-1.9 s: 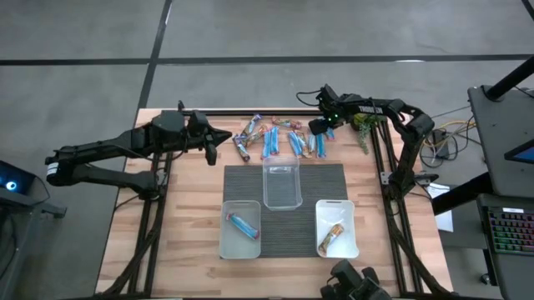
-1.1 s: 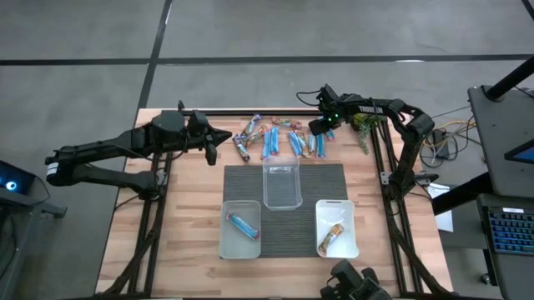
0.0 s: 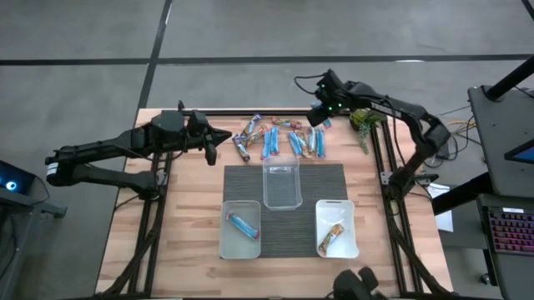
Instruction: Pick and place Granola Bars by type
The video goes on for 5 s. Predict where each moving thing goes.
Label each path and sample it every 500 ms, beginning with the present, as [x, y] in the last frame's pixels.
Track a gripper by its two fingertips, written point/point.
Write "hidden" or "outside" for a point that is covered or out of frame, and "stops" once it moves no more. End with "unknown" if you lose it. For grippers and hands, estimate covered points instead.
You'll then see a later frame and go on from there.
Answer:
blue granola bar: [321, 115] [320, 112] [328, 111] [335, 112] [321, 127] [321, 144] [325, 152] [317, 157] [300, 160] [279, 166] [262, 170]
robot's left gripper: [232, 134]/[232, 134] [232, 134]/[232, 134] [232, 134]/[232, 134] [231, 134]/[232, 134] [232, 134]/[232, 134] [231, 134]/[232, 134] [232, 134]/[232, 134] [233, 141]/[233, 141] [220, 151]/[220, 151] [197, 151]/[197, 151] [187, 152]/[187, 152]
robot's right gripper: [317, 115]/[319, 114] [315, 112]/[317, 111] [323, 112]/[325, 110] [330, 116]/[331, 114] [317, 130]/[317, 128] [318, 149]/[317, 146] [323, 160]/[321, 156] [316, 162]/[314, 158] [299, 164]/[297, 161] [278, 168]/[277, 165] [260, 173]/[260, 170]

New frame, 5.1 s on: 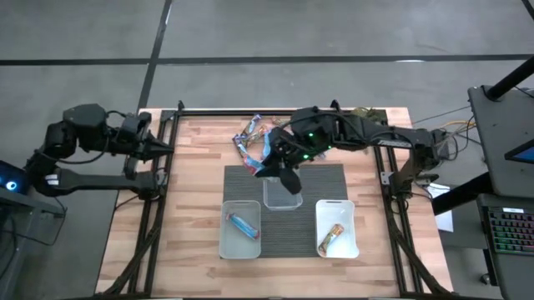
blue granola bar: [259, 171] [249, 175] [251, 179] [253, 183] [253, 182] [245, 187] [239, 197] [237, 209] [239, 214] stops
robot's right gripper: [257, 174]/[257, 171] [250, 180]/[250, 177] [252, 186]/[252, 184] [254, 188]/[254, 185] [254, 186]/[254, 183] [247, 189]/[247, 186] [231, 210]/[231, 208] [234, 218]/[234, 215] [240, 219]/[240, 217] stops

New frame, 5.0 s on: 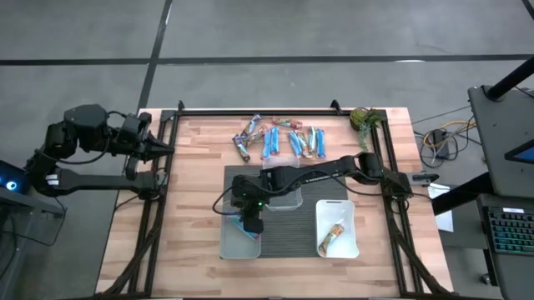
robot's left gripper: [187, 152]/[187, 152] [187, 152]/[187, 152] [187, 151]/[187, 151] [187, 151]/[187, 151] [187, 150]/[187, 150] [189, 148]/[189, 148] [197, 147]/[197, 147] [209, 144]/[209, 144] [219, 143]/[219, 143] [223, 142]/[223, 142] [224, 134]/[224, 134]
robot's right gripper: [239, 221]/[239, 215] [239, 222]/[239, 214] [239, 218]/[239, 218] [238, 209]/[238, 209] [246, 190]/[246, 190] [262, 170]/[262, 169] [279, 167]/[279, 167] [293, 169]/[293, 169] [307, 167]/[307, 167] [314, 159]/[314, 159] [332, 146]/[332, 146]

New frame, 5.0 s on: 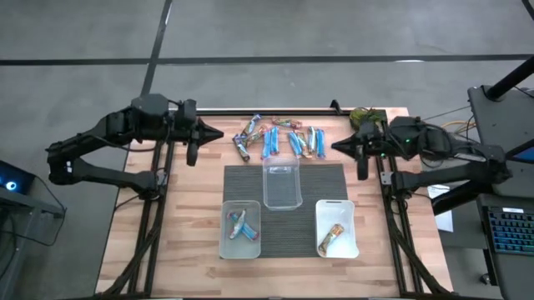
robot's left gripper: [224, 134]/[224, 134] [222, 109]/[223, 109] [226, 107]/[230, 113] [230, 110]/[236, 119] [233, 111]/[242, 118] [227, 108]/[238, 106] [234, 119]/[245, 116] [230, 132]/[241, 128] [234, 137]/[244, 134] [232, 144]/[242, 141] [238, 146]/[248, 143]
robot's right gripper: [332, 146]/[332, 146] [347, 140]/[347, 140] stops

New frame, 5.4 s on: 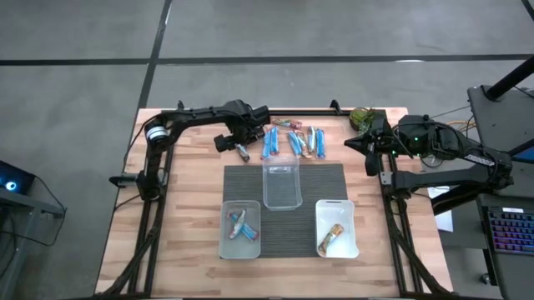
purple granola bar: [241, 148] [241, 148] [241, 148] [241, 148] [241, 148] [241, 148] [240, 149] [241, 147] [249, 134] [262, 132] [282, 151]
robot's left gripper: [236, 148]/[246, 145] [233, 151]/[243, 147] [236, 151]/[245, 146] [235, 153]/[244, 148] [236, 153]/[245, 149] [237, 154]/[245, 149] [239, 153]/[241, 152] [241, 151]/[242, 150] [249, 132]/[250, 132] [264, 128]/[265, 128] [282, 153]/[282, 154]

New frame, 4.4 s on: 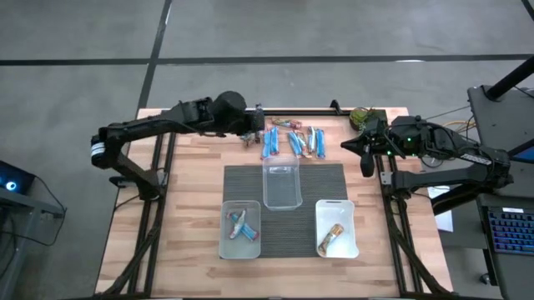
purple granola bar: [258, 128] [278, 147] [283, 157] [284, 164] [283, 181] [282, 185] [281, 188] stops
robot's left gripper: [260, 126]/[261, 126] [280, 149]/[281, 149] [283, 158]/[283, 159] [288, 164]/[289, 165] [282, 181]/[283, 181] [276, 181]/[278, 181] [276, 179]/[280, 180] [278, 170]/[279, 170] [263, 140]/[263, 140] [243, 123]/[243, 123] [227, 125]/[227, 125]
robot's right gripper: [341, 145]/[341, 145] [341, 145]/[341, 145] [341, 145]/[341, 145] [341, 145]/[341, 145] [340, 145]/[340, 145] [340, 145]/[340, 145] [340, 145]/[340, 145] [340, 145]/[340, 145] [340, 145]/[340, 145] [329, 142]/[329, 142] [318, 135]/[318, 135]

